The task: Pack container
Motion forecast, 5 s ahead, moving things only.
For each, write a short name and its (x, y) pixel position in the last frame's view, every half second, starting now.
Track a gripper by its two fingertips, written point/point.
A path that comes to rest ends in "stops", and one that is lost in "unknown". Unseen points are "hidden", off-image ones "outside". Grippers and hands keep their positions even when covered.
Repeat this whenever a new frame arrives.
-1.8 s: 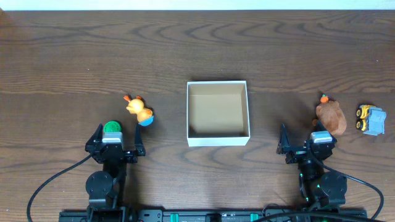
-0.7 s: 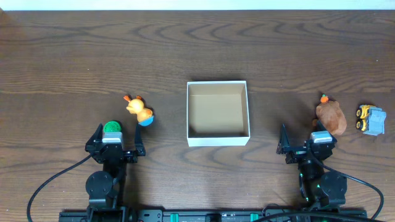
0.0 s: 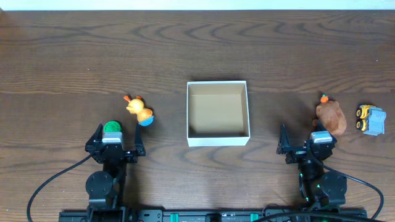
yellow and blue toy truck: (371, 120) (371, 120) (371, 120) hidden (371, 120) (371, 120) (371, 120) (371, 119) (372, 117) (372, 114) (350, 75)
robot's right gripper: (283, 125)/(316, 122) (283, 125)/(316, 122) (284, 124)/(314, 124) (315, 105)/(351, 112) (382, 98)/outside (362, 113)/(392, 119) (359, 117)/(386, 121) (365, 117)/(382, 119) (367, 117)/(381, 119) (369, 115)/(382, 117) (358, 71)/(373, 73)

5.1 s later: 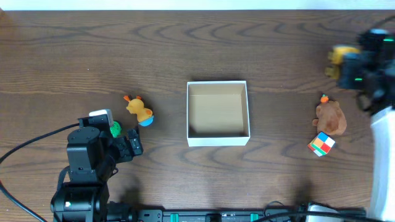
yellow and blue toy truck: (343, 62) (254, 86) (241, 101) (238, 94) (226, 94) (225, 99) (223, 102) (226, 101) (226, 102) stops
white open cardboard box: (218, 113) (218, 113) (218, 113) (216, 113) (209, 115) (209, 115) (209, 115) (213, 112) stops
robot's right gripper: (337, 65)/(353, 66) (250, 88)/(265, 88) (235, 95)/(249, 96) (232, 88)/(246, 87) (221, 90)/(235, 88) (219, 95)/(232, 92) (219, 100)/(232, 98) (224, 95)/(237, 96) (224, 97)/(237, 97) (219, 97)/(241, 98) (217, 88)/(248, 87)

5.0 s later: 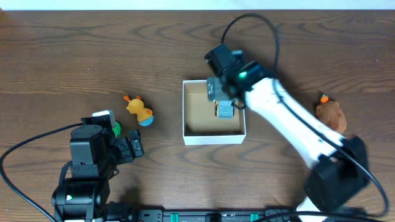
brown capybara plush: (330, 116) (330, 116) (330, 116) (330, 117) (312, 76) (232, 74) (204, 92) (199, 102) (199, 110) stops
robot's right gripper: (217, 88)/(248, 87) (327, 69)/(359, 87) (323, 113)/(353, 120) (329, 120)/(337, 122) (324, 87)/(331, 88) (226, 77)/(232, 77) (205, 98)/(209, 99) (199, 104)/(203, 106) (191, 102)/(209, 108) (205, 96)/(228, 101) (340, 81)/(363, 111)

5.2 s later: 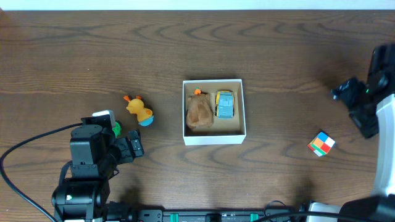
multicolored puzzle cube: (322, 144) (322, 144) (322, 144) (321, 144) (317, 137) (313, 126) hidden hidden (233, 123) stops
robot's right gripper: (339, 101)/(360, 128) (315, 129)/(335, 152) (313, 130)/(332, 151) (315, 134)/(329, 149) (317, 137)/(327, 147) (314, 132)/(324, 142) (248, 99)/(263, 101) (226, 115)/(240, 117) (228, 118)/(242, 120) (225, 117)/(244, 120) (238, 88)/(261, 92)

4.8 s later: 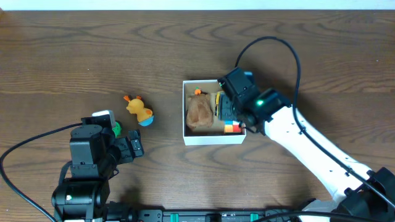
yellow duck with blue cap: (139, 110) (139, 110) (139, 110) (139, 110) (139, 111) (139, 111) (139, 102) (197, 96) (212, 116) (211, 124) (210, 128)
robot's left gripper: (106, 137)/(138, 132) (102, 126)/(134, 116) (125, 108)/(150, 94) (130, 117)/(153, 104) (133, 125)/(154, 114) (140, 119)/(147, 116) (142, 109)/(143, 108) (195, 101)/(196, 102) (210, 127)/(210, 127) (199, 117)/(205, 132) (196, 114)/(204, 136)
robot's right gripper: (223, 107)/(243, 108) (303, 82)/(329, 95) (311, 94)/(338, 106) stops

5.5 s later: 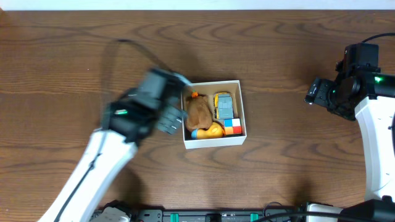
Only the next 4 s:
round green toy: hidden (112, 129) (112, 129) (112, 129) (113, 129) (114, 128) (131, 123) (159, 114) (187, 105)
robot's left gripper: (145, 92)/(172, 112) (83, 116)/(114, 107) (97, 130)/(124, 120) (102, 135)/(128, 125) (106, 136)/(127, 127) (109, 134)/(124, 128) (110, 133)/(122, 128) (112, 129)/(125, 125) (164, 96)/(179, 100)

